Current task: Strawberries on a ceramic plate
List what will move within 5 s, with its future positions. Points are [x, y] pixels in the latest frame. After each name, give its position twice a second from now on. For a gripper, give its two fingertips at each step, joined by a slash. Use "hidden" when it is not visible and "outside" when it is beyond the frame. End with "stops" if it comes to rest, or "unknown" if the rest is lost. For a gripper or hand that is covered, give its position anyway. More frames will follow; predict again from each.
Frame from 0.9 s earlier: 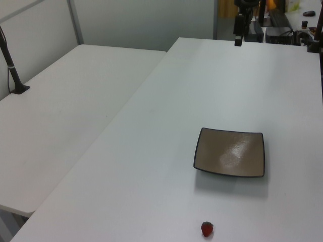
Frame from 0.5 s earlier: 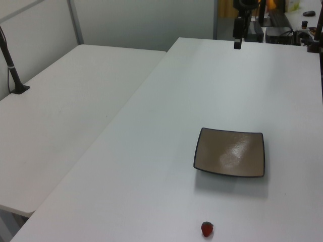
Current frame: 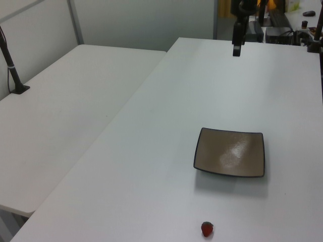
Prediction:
red strawberry: [207, 229] [207, 229] [207, 229] [207, 229] [207, 229] [207, 229] [207, 229] [206, 227] [203, 205] [219, 158] [227, 127]
gripper: [241, 46]/[237, 56] [237, 75]/[237, 89] [219, 120]/[218, 136] [209, 180]/[206, 203] [206, 203]/[205, 228] [205, 212]/[205, 237] [203, 217]/[204, 236] [202, 222]/[202, 231] [197, 203]/[197, 211] [212, 152]/[211, 159] [226, 119]/[226, 125]

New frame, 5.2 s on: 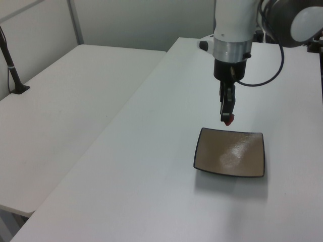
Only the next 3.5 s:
red strawberry: [229, 119] [230, 128] [232, 143] [230, 154] [232, 160] stops
gripper: [224, 115]/[225, 121] [231, 124]/[234, 130] [230, 139]/[232, 144] [226, 149]/[229, 155] [221, 136]/[228, 150] [232, 82]/[235, 95] [255, 29]/[253, 38] [245, 33]/[242, 42]

